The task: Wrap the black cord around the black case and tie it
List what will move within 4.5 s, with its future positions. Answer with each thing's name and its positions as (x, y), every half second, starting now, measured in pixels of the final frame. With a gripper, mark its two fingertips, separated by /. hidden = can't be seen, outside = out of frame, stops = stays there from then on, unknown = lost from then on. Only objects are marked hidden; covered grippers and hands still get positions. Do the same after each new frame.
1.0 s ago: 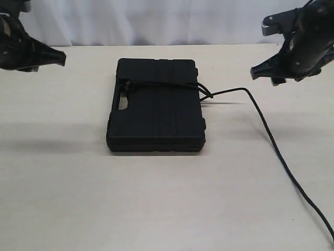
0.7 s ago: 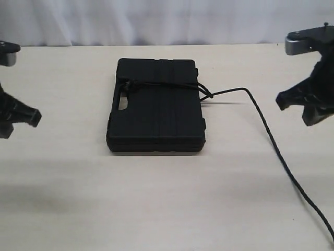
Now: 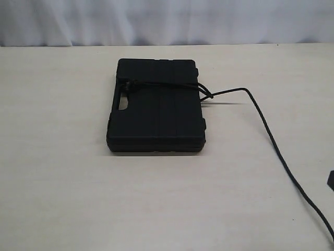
right gripper: (329, 184)/(333, 205) (323, 219)/(333, 241) outside outside outside outside outside outside outside outside

